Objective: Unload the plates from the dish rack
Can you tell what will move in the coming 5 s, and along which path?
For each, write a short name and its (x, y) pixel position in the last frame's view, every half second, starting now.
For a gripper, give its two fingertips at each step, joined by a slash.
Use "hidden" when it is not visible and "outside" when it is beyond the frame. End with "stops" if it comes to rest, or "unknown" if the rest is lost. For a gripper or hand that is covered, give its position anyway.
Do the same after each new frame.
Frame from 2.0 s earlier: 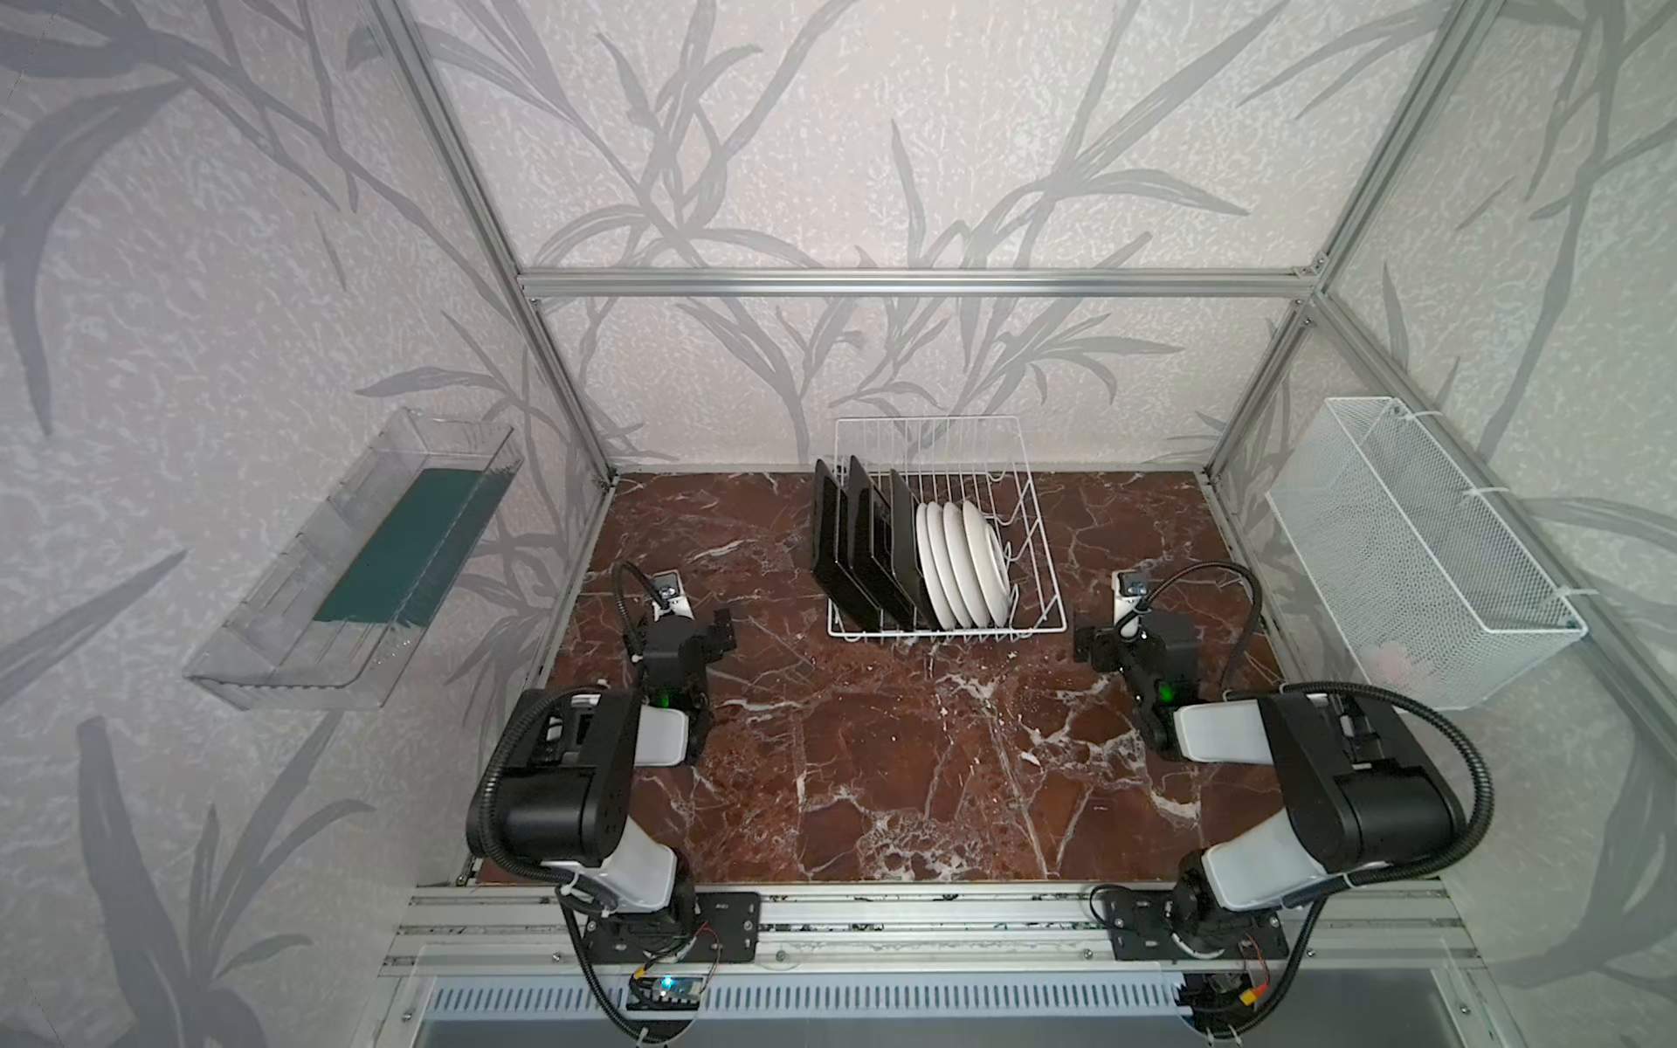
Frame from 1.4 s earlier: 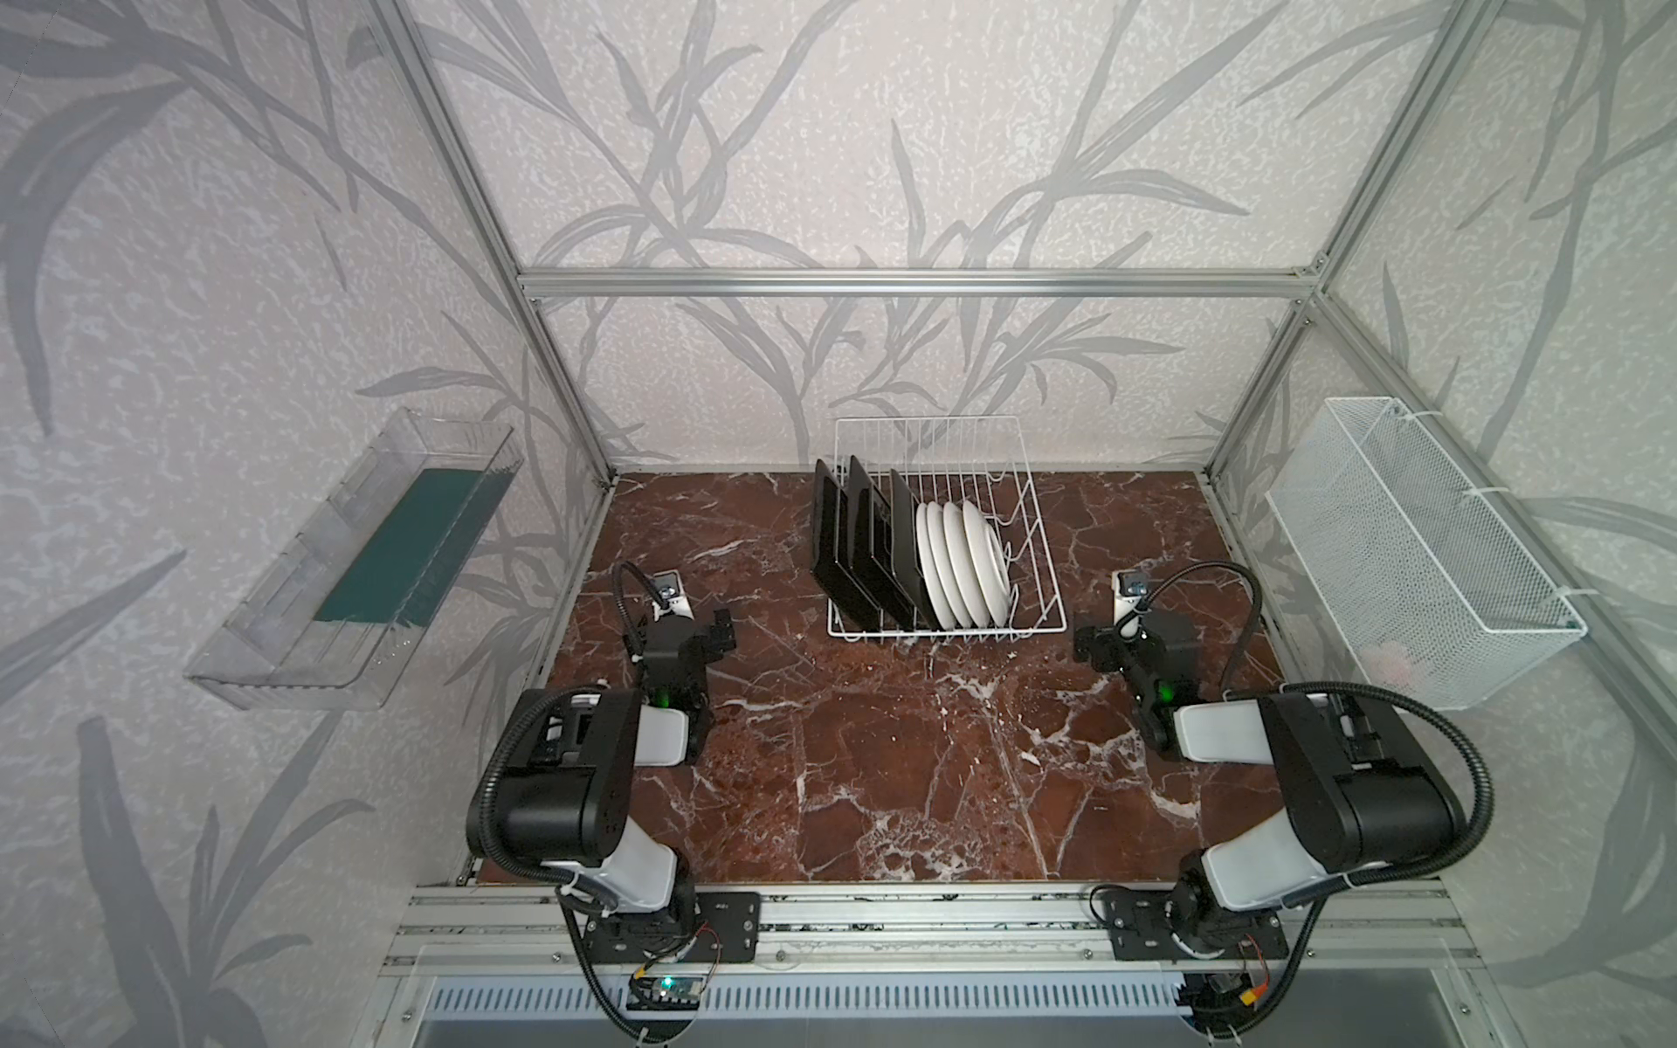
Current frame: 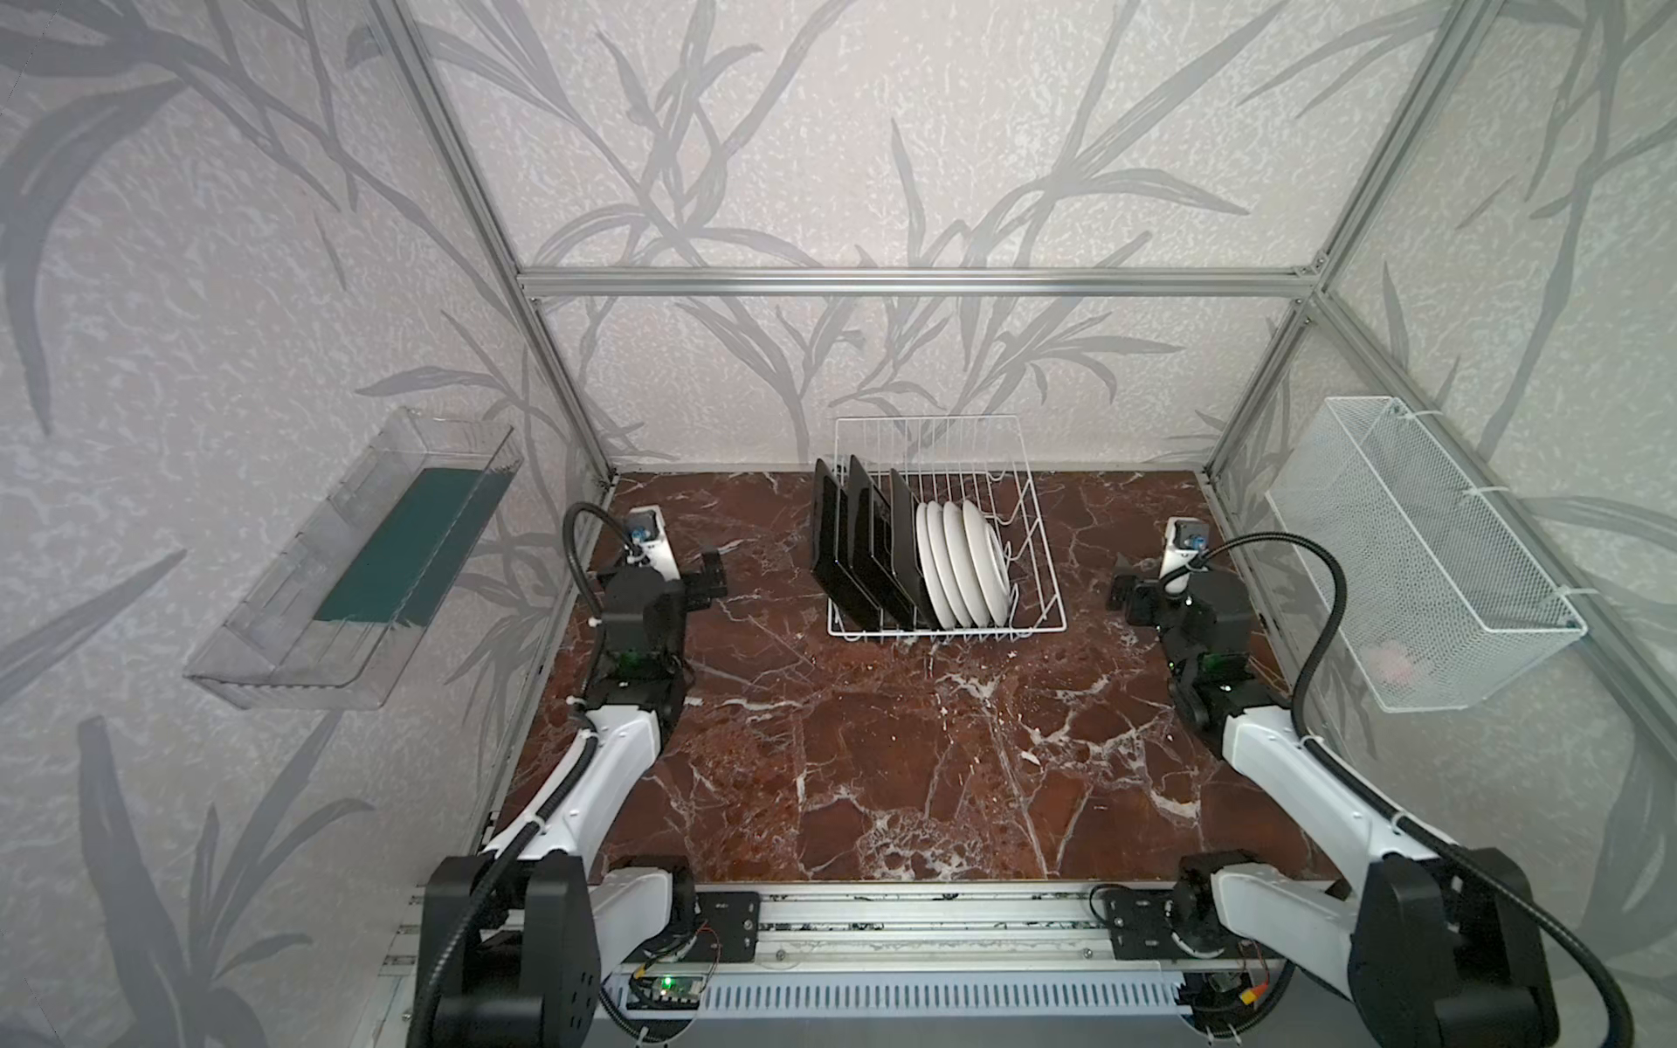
robot's left gripper: (633, 548)/(705, 538) (670, 492)/(738, 489) (755, 524)/(810, 521) (792, 545)/(832, 540) (811, 552)/(840, 546) (827, 547)/(845, 543) (836, 543)/(847, 540) stops
robot's right gripper: (1120, 557)/(1194, 561) (1101, 529)/(1172, 517) (1070, 552)/(1128, 533) (1067, 562)/(1123, 544) stops

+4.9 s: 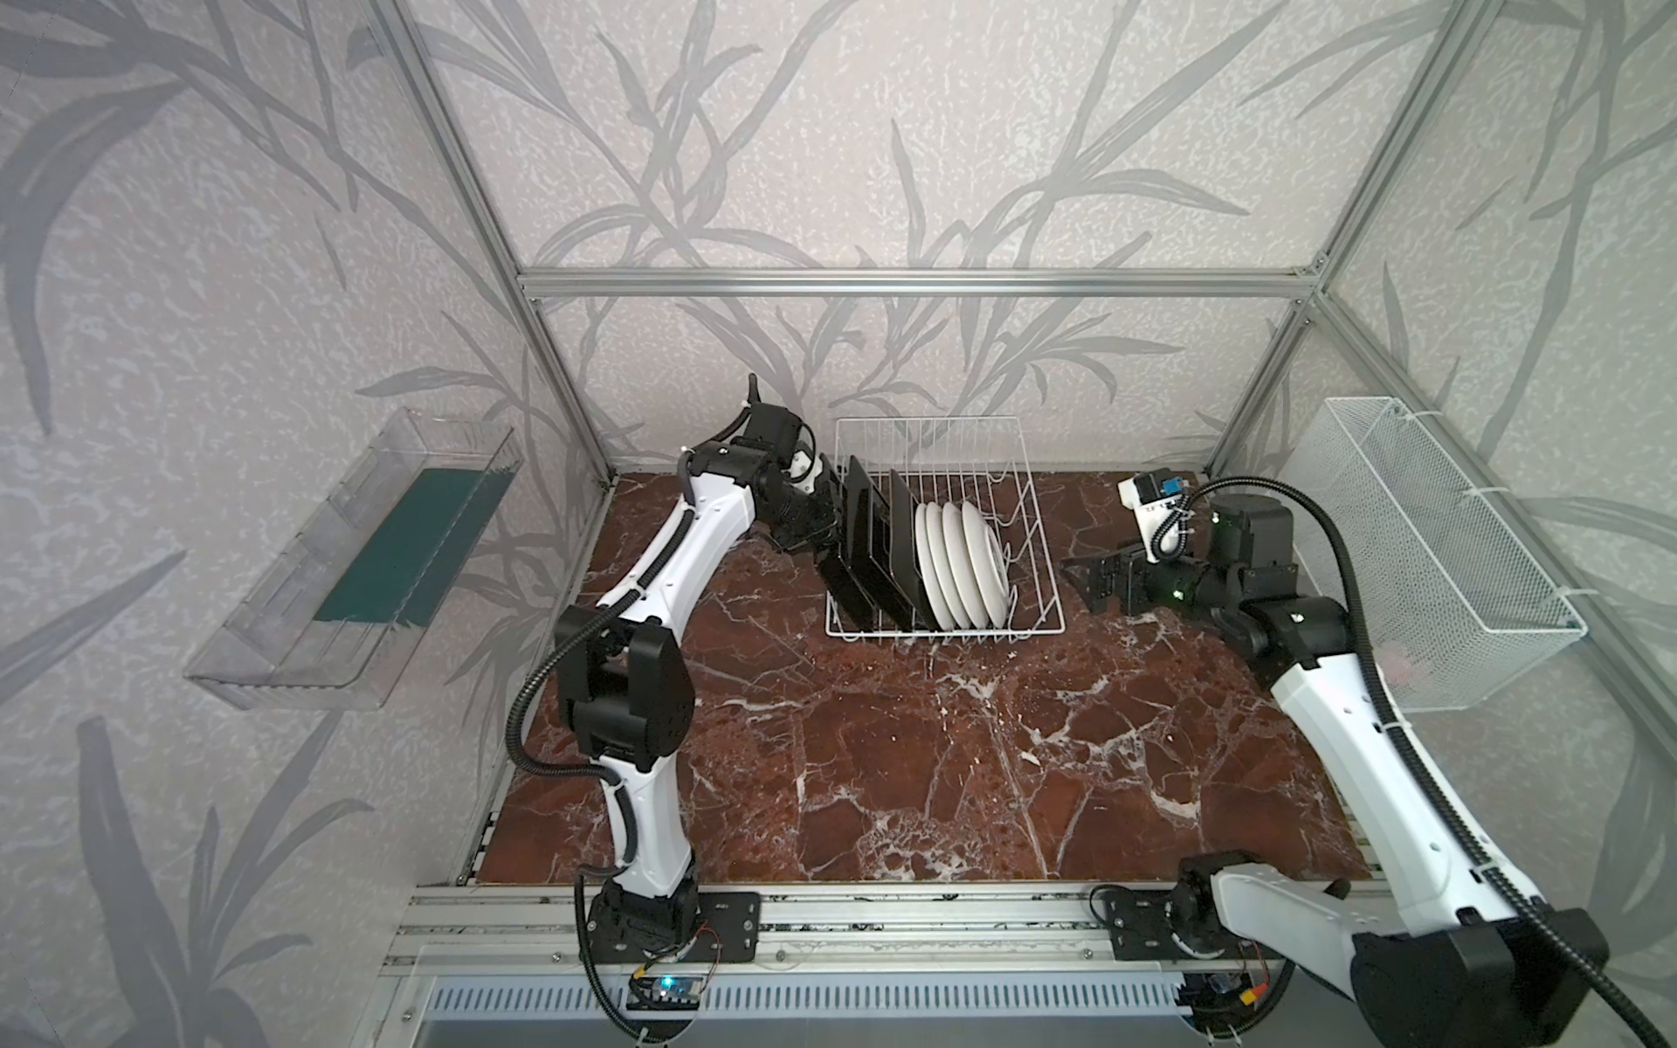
square floral plate with black back: (841, 542) (836, 540) (833, 532) (811, 507) (786, 480) (790, 456) (833, 465) (866, 477) (879, 481) stops
robot's left gripper: (841, 539)/(849, 535) (839, 534)/(846, 530) (834, 526)/(842, 523) (810, 494)/(818, 491) (794, 488)/(803, 486) (779, 469)/(789, 471) (823, 503)/(831, 510) (843, 495)/(849, 505) (857, 521)/(860, 531) stops
robot's right gripper: (1060, 565)/(1116, 548) (1066, 564)/(1125, 548) (1063, 565)/(1121, 549) (1066, 570)/(1127, 552) (1061, 565)/(1119, 549) (1046, 533)/(1095, 526) (1019, 482)/(1054, 498) (988, 454)/(1018, 479) (970, 440)/(997, 474) (929, 453)/(955, 486) (923, 473)/(933, 490)

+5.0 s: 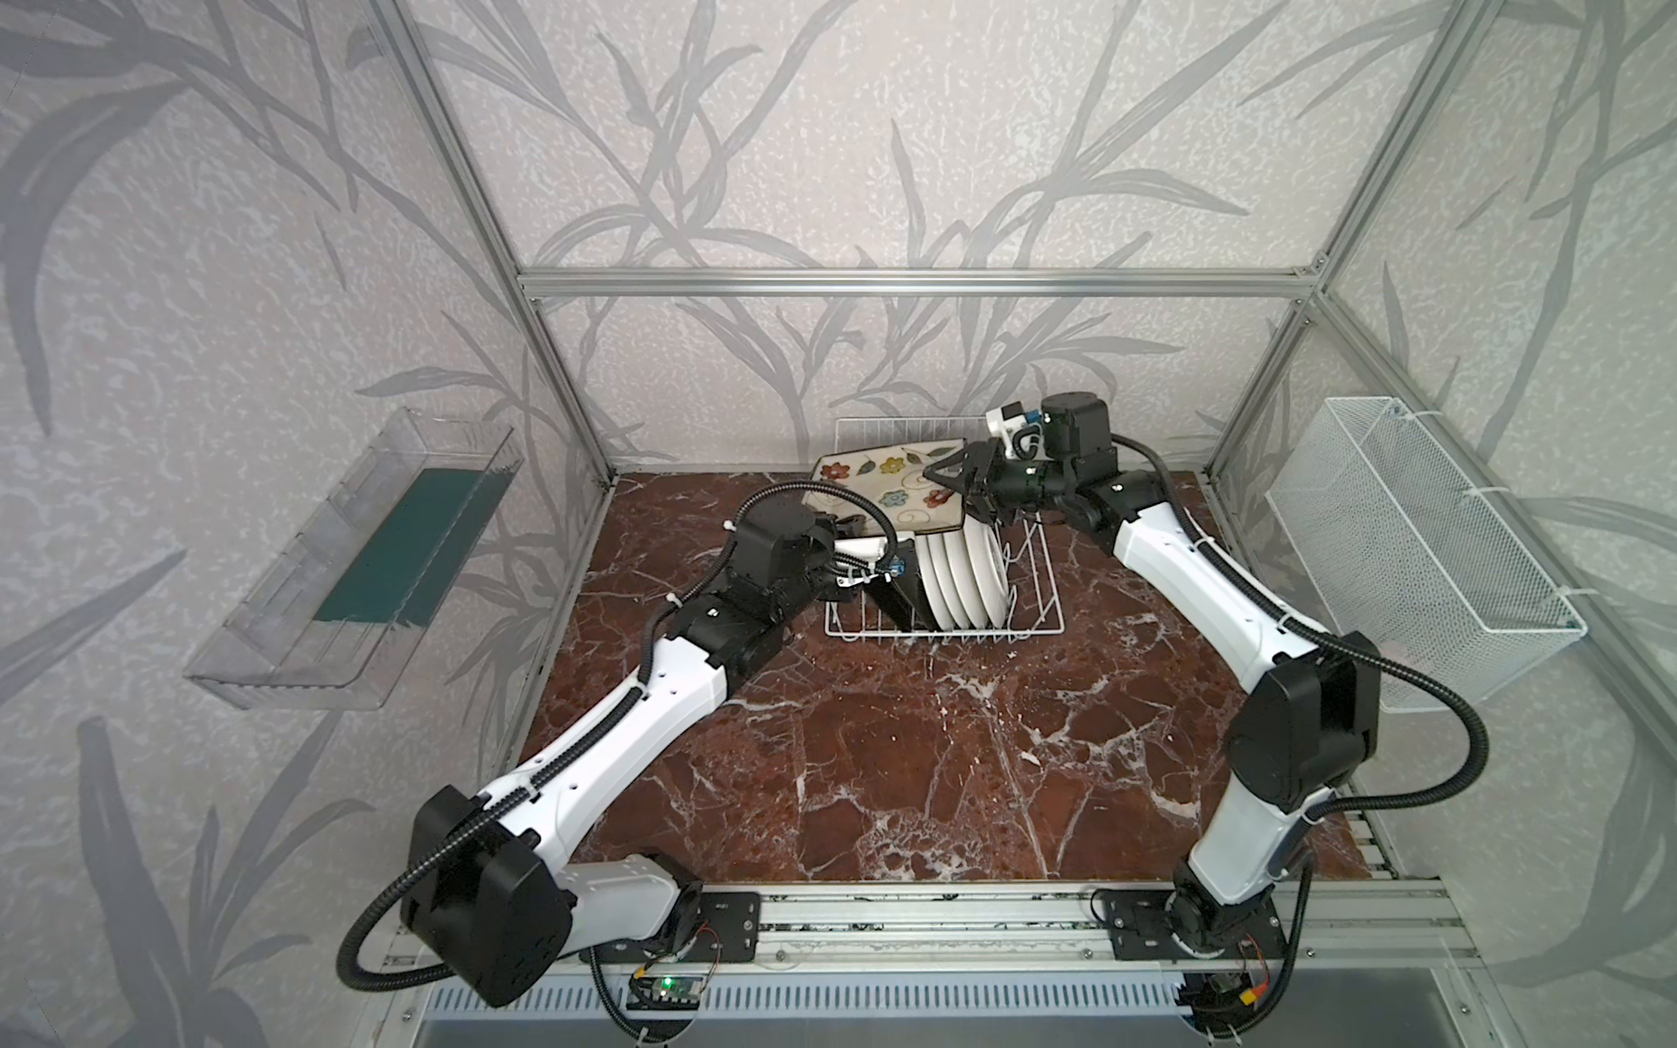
square floral plate with black back: (886, 487) (895, 483) (904, 478) (942, 471) (953, 467) (952, 466) (926, 468) stops
robot's left gripper: (862, 519)/(864, 529) (857, 519)/(858, 529) (841, 465)/(866, 528) (788, 447)/(839, 506) (761, 430)/(829, 460) (824, 474)/(874, 480) (858, 478)/(893, 475) (875, 472)/(891, 470) stops
robot's right gripper: (923, 472)/(935, 490) (924, 485)/(927, 493) (937, 476)/(940, 484) (988, 465)/(990, 473) (1004, 458)/(1006, 465) (999, 460)/(1001, 465) (973, 454)/(975, 459) stops

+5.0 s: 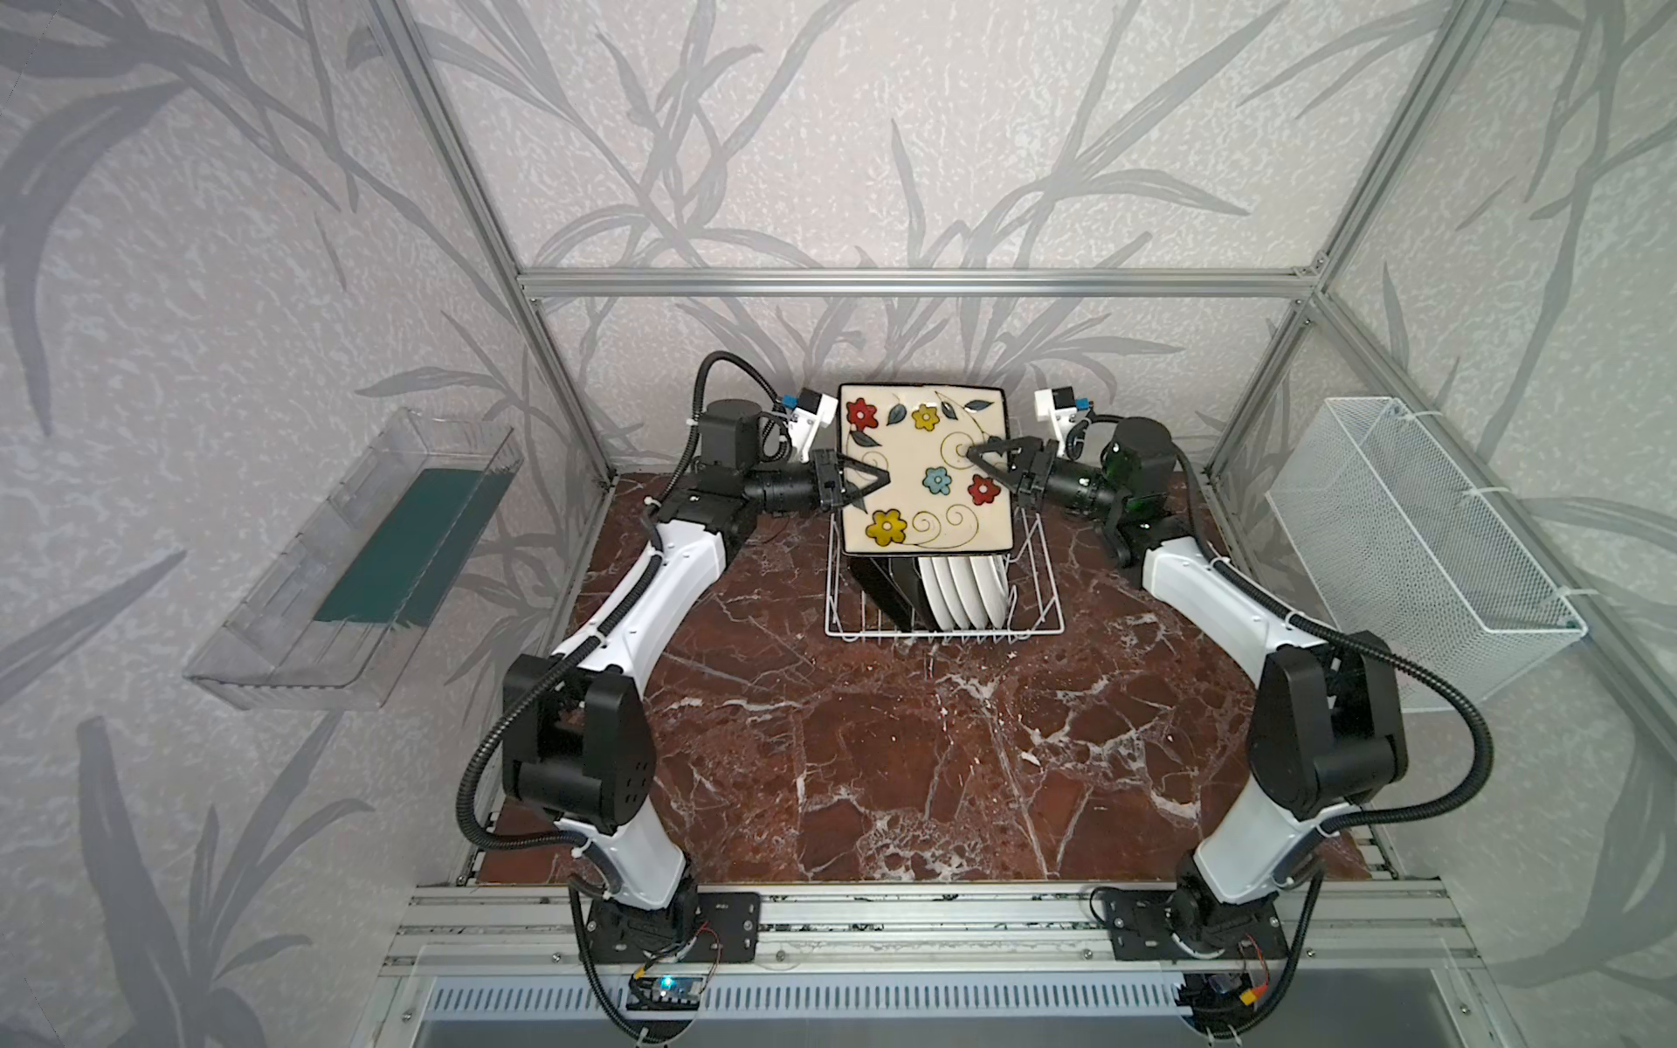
square floral plate with black back: (925, 469) (925, 469) (920, 466) (875, 440) (801, 424) (737, 464) (738, 506) (740, 543) stops
robot's left gripper: (881, 478)/(885, 476) (880, 478)/(884, 475) (878, 474)/(882, 471) (833, 449)/(839, 446) (761, 428)/(769, 426) (700, 470)/(710, 469) (704, 510)/(713, 510) (714, 541)/(723, 541) stops
robot's right gripper: (966, 451)/(968, 462) (962, 444)/(966, 465) (981, 437)/(994, 463) (1008, 461)/(1040, 464) (978, 533)/(1022, 502) (958, 547)/(1005, 509) (951, 561)/(997, 520) (959, 575)/(1007, 534) (958, 569)/(1007, 530) (960, 576)/(1009, 537) (959, 560)/(1007, 519)

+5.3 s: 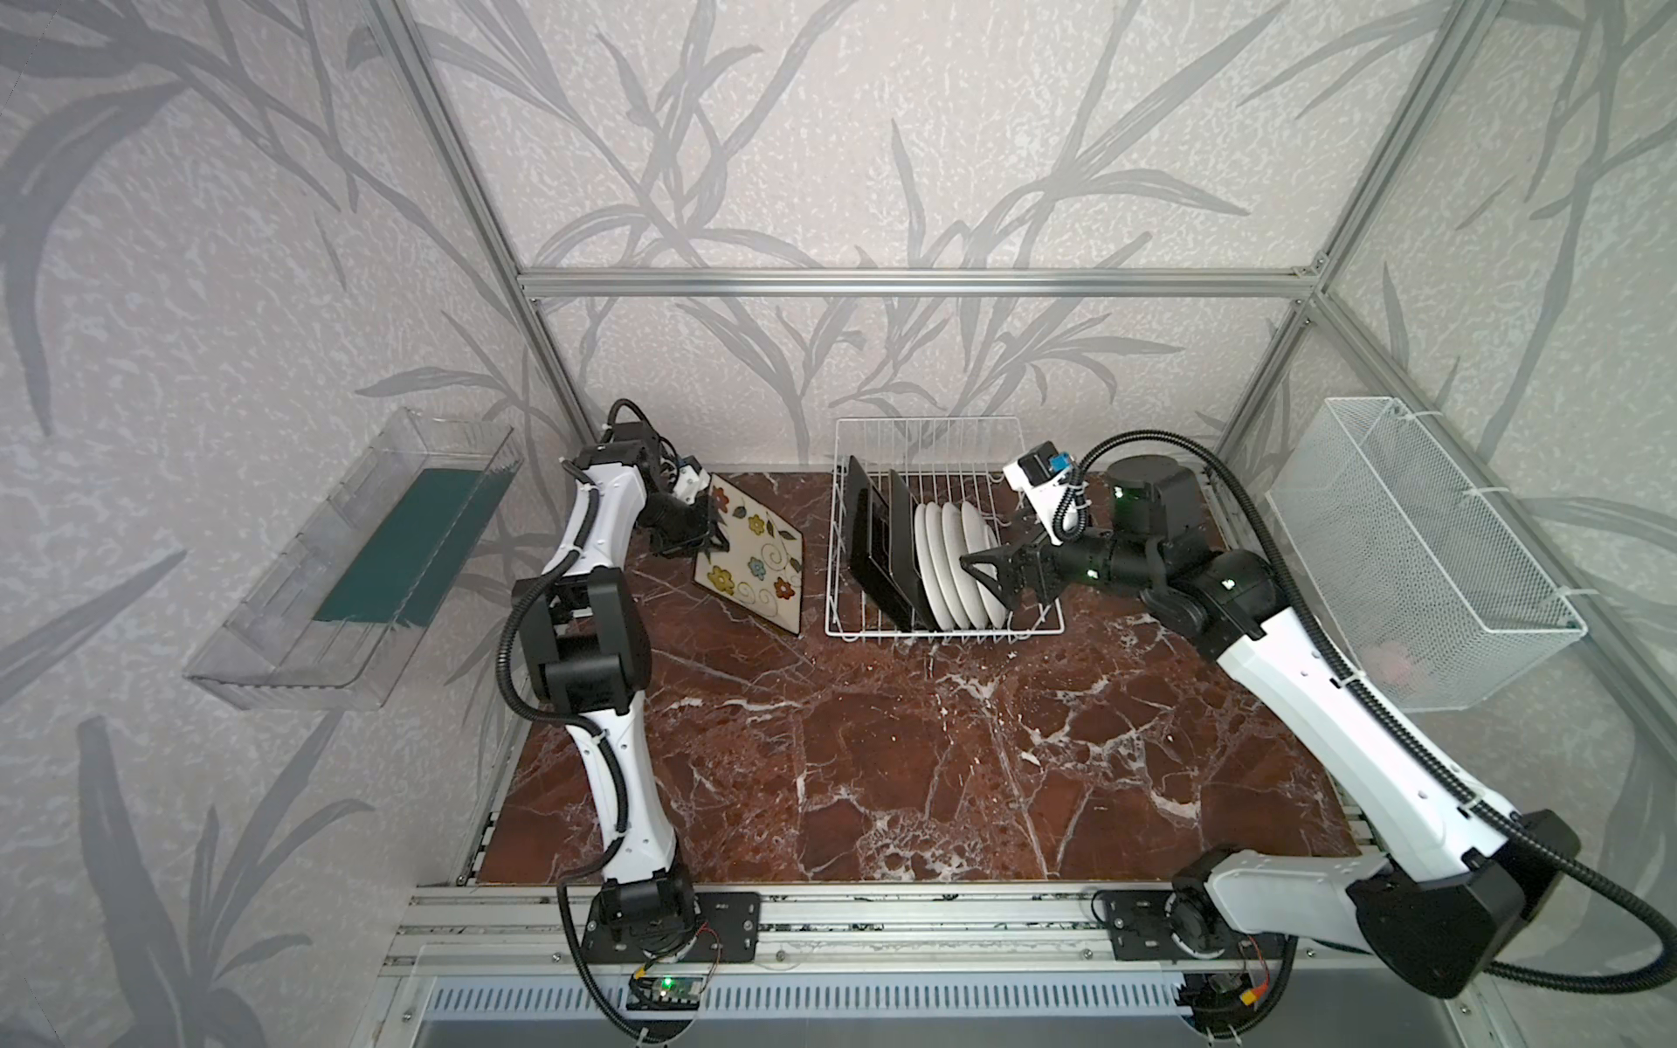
robot's left gripper: (718, 550)/(725, 548) (714, 560)/(725, 556) (709, 563)/(721, 558) (708, 566)/(719, 561) (702, 571)/(715, 564) (677, 590)/(693, 584) (675, 588)/(689, 583) (673, 580)/(685, 576) (671, 576)/(683, 571) (677, 538)/(702, 529) (744, 485)/(789, 478)
robot's right gripper: (961, 563)/(1009, 521) (964, 562)/(1012, 520) (965, 558)/(1012, 515) (963, 560)/(1010, 517) (963, 569)/(1010, 527) (967, 578)/(1014, 537) (967, 578)/(1014, 537) (966, 578)/(1014, 539) (967, 578)/(1015, 539) (974, 577)/(1024, 539) (985, 590)/(1036, 554)

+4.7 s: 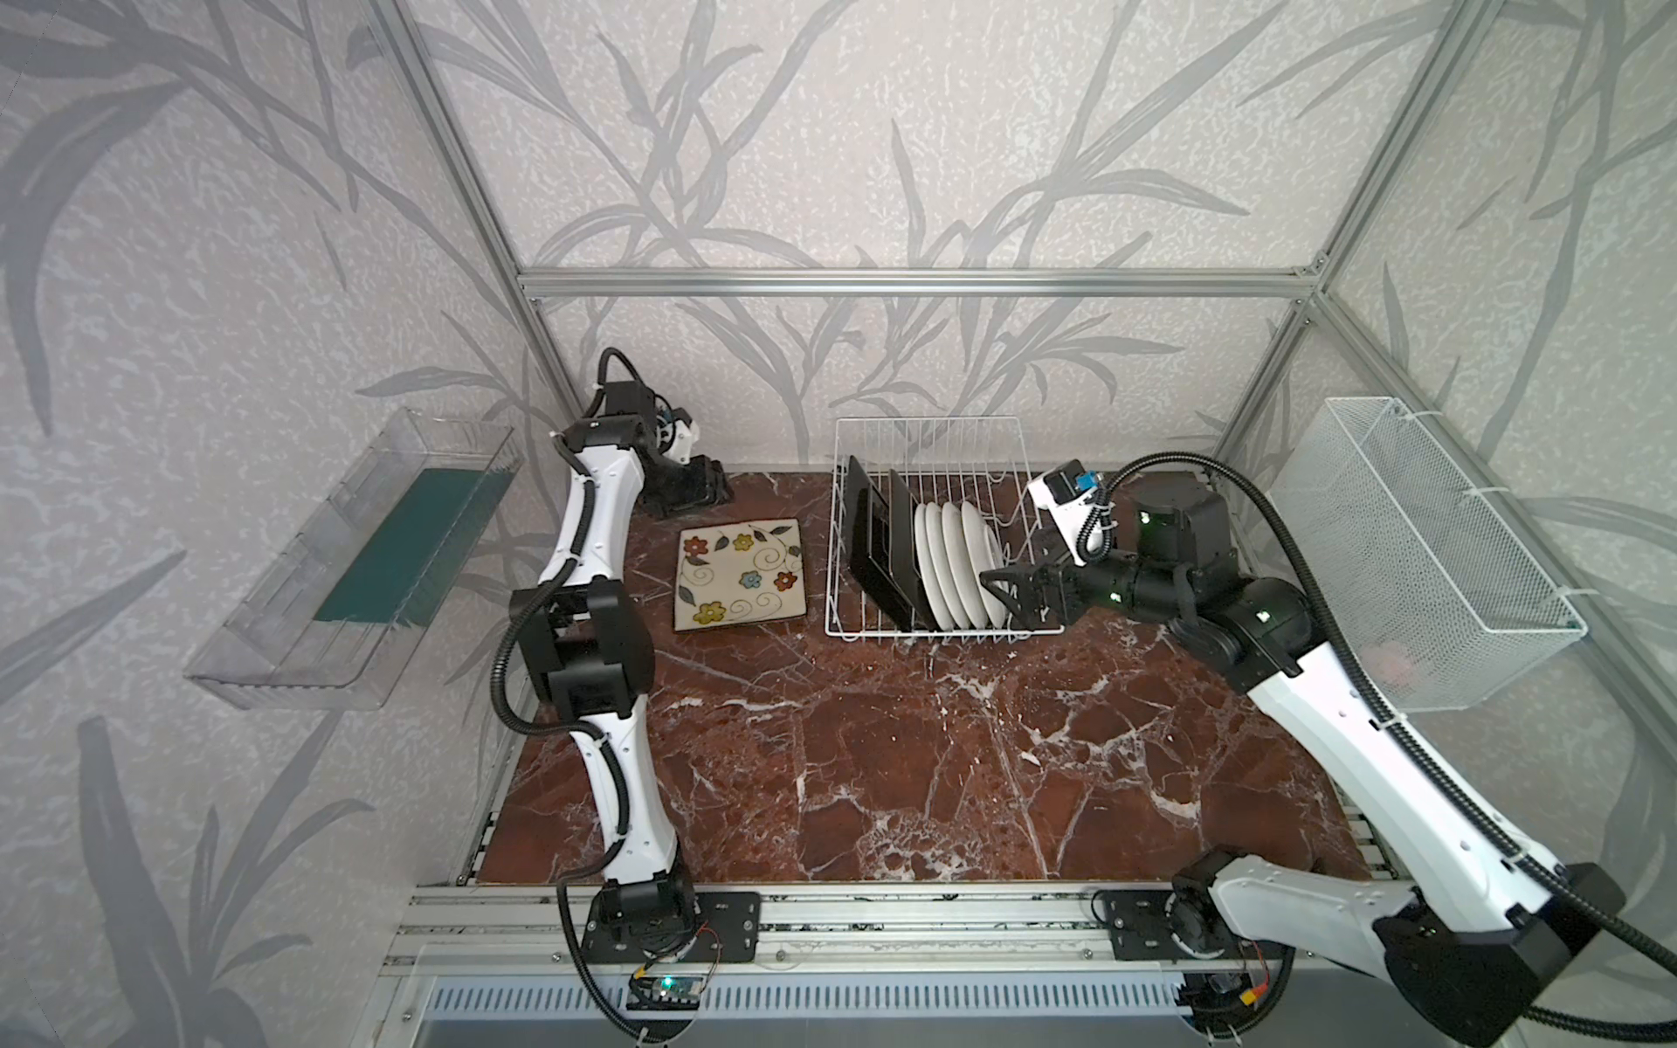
robot's left gripper: (701, 507)/(736, 498) (761, 475)/(810, 470) (798, 530)/(851, 528) (823, 530)/(867, 526) (843, 529)/(876, 525) (854, 539)/(881, 536) (863, 541)/(883, 538) (867, 541)/(882, 538) stops
robot's right gripper: (981, 579)/(1032, 540) (987, 608)/(1038, 575) stops

